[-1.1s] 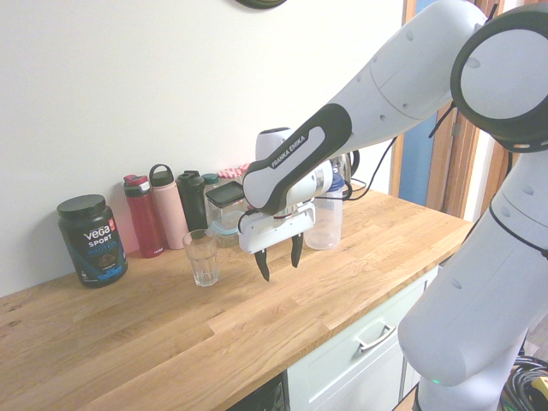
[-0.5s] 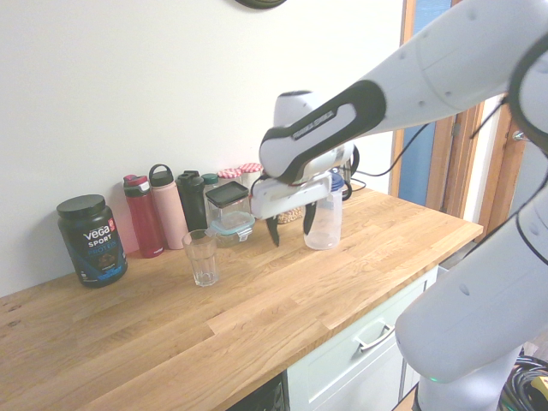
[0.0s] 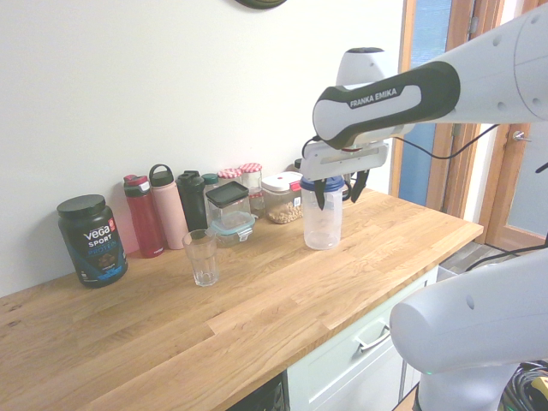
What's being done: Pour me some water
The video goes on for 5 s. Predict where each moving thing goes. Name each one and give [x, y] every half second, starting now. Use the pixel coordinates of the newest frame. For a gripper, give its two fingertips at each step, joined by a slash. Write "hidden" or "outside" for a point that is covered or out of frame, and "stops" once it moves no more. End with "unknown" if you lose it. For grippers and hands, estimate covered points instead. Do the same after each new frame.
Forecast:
clear pitcher with blue lid: [323, 212] [323, 212] [321, 211] [318, 209] [317, 209] [315, 209] [319, 186] [266, 186] [241, 202] [246, 205] [238, 209]
robot gripper: [322, 209]/[354, 202] [330, 211]/[358, 204] [317, 208]/[345, 202] [316, 209]/[337, 204] [320, 210]/[333, 206] [323, 210]/[328, 208] [330, 187]/[334, 186] [283, 181]/[286, 179] [259, 190]/[261, 187] [259, 191]/[261, 188] [246, 193]/[248, 191]

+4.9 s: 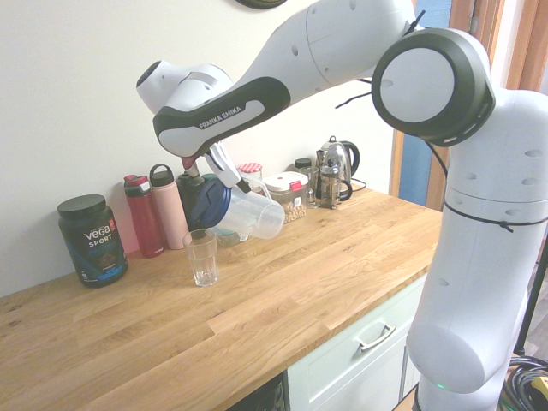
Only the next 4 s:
clear pitcher with blue lid: [238, 208] [235, 210] [239, 194] [276, 191] [305, 198] [314, 206] [314, 210] stops
robot gripper: [247, 193]/[249, 190] [242, 196]/[245, 192] [249, 180]/[252, 177] [288, 180]/[290, 177] [316, 190]/[319, 187] [324, 201]/[328, 199] [322, 210]/[326, 207] [321, 215]/[328, 211] [321, 216]/[333, 210]

